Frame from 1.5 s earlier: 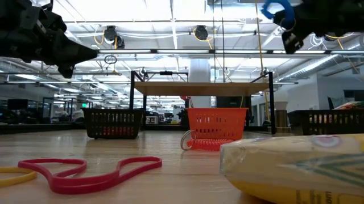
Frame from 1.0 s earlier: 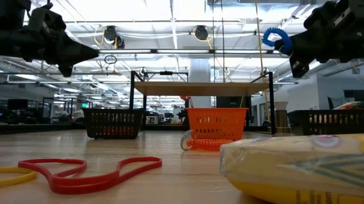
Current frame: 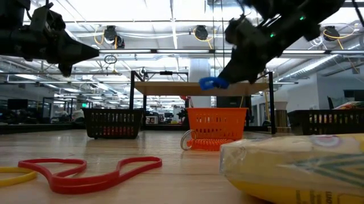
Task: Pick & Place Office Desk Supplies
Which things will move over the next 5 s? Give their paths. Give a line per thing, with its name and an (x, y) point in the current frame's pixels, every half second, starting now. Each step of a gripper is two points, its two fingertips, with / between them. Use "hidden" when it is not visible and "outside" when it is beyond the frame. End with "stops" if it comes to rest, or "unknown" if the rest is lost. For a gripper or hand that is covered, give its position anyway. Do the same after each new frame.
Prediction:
blue coil keychain: (214, 84) (217, 101) (220, 117) (220, 121) stops
robot's left gripper: (99, 53)/(98, 52) (99, 50)/(99, 49) (99, 51)/(99, 50) (99, 52)/(99, 51) (99, 52)/(99, 51) (99, 58)/(99, 57) (98, 60)/(98, 60) (97, 65)/(97, 65) stops
robot's right gripper: (223, 63)/(223, 64) (218, 76)/(221, 81) outside outside (290, 26)/(290, 26) (284, 21)/(284, 21) outside outside outside outside/(357, 81) (347, 90)/(317, 116)

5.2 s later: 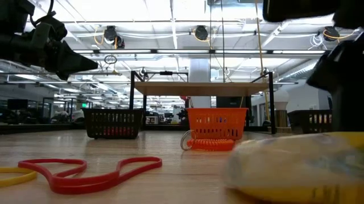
yellow and green wrapped packet: (316, 169) (310, 154) hidden hidden hidden hidden (301, 9) (312, 48) (318, 70) (324, 91) (328, 104)
robot's right gripper: (322, 114)/(304, 124) (338, 143)/(321, 135) (272, 63)/(268, 67) outside outside outside outside (309, 38)/(308, 40) (325, 70)/(325, 71) (329, 77)/(329, 79) (299, 41)/(299, 48)

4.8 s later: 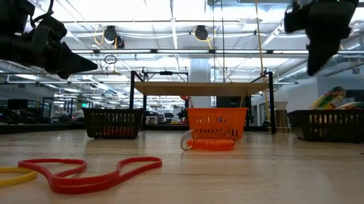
yellow rubber band: (13, 176) (13, 176) (13, 176) (13, 176) (13, 176) (13, 176) (13, 176) (13, 176) (13, 176) (13, 176) (14, 146)
robot's left gripper: (97, 67)/(97, 66) (98, 61)/(98, 61) (98, 62)/(98, 61) (98, 64)/(98, 64) (95, 71)/(95, 71) (86, 45)/(85, 45) (41, 103)/(20, 102) (12, 98)/outside outside outside outside
robot's right gripper: (313, 65)/(315, 70) outside outside (282, 16)/(282, 16) (278, 27)/(278, 27) (278, 30)/(278, 30) (278, 33)/(278, 33) stops

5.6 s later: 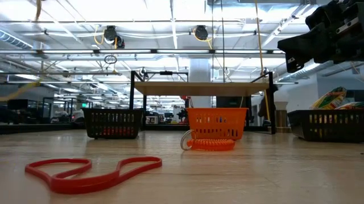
yellow rubber band: (18, 56) (36, 27) (54, 37) (71, 46) (89, 17) (103, 69) (113, 111) (112, 127) stops
robot's left gripper: outside outside (52, 7)/(52, 7) (59, 23)/(59, 23) outside (124, 49)/(124, 49) (112, 105)/(112, 105) (115, 102)/(116, 98) (122, 30)/(120, 22) (103, 37)/(103, 36) (100, 58)/(100, 58)

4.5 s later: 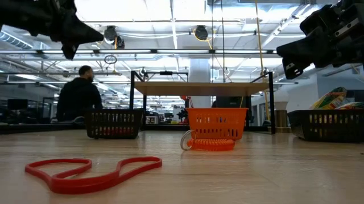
orange coil keychain: (209, 143) (209, 143) (209, 143) (209, 143) (209, 143) (211, 144) (203, 80) (193, 1) (148, 18) (103, 36) (97, 40)
robot's left gripper: (103, 37)/(103, 36) (100, 58)/(100, 58) (98, 67)/(98, 67) (107, 52)/(107, 51) (172, 77)/(173, 73) (185, 141)/(195, 140) (189, 137)/(189, 137) outside (106, 1)/(106, 1) (89, 40)/(89, 40) (86, 42)/(86, 42)
robot's right gripper: (277, 39)/(277, 39) (277, 37)/(277, 37) (277, 37)/(277, 37) (276, 38)/(275, 39) (274, 34)/(274, 35) (279, 28)/(278, 28) (281, 25)/(281, 25) (282, 23)/(282, 24) (285, 21)/(285, 21) (285, 21)/(285, 21) (280, 25)/(279, 25)

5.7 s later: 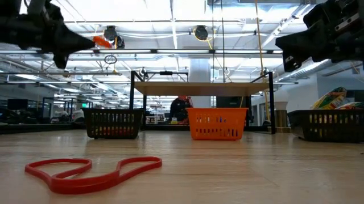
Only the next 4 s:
orange coil keychain: (101, 41) (159, 32) (206, 90) (214, 111) (215, 119) stops
robot's left gripper: (95, 45)/(95, 45) (151, 33)/(151, 33) (199, 84)/(199, 84) (206, 102)/(206, 102) (197, 73)/(198, 69) outside (95, 1)/(95, 1) (84, 24)/(83, 24) (82, 40)/(82, 40)
robot's right gripper: (277, 31)/(277, 31) (276, 24)/(276, 25) (272, 35)/(272, 35) (272, 34)/(272, 34) (272, 31)/(272, 31) (272, 35)/(272, 35) (271, 34)/(271, 34) (274, 26)/(274, 26) (275, 23)/(275, 23)

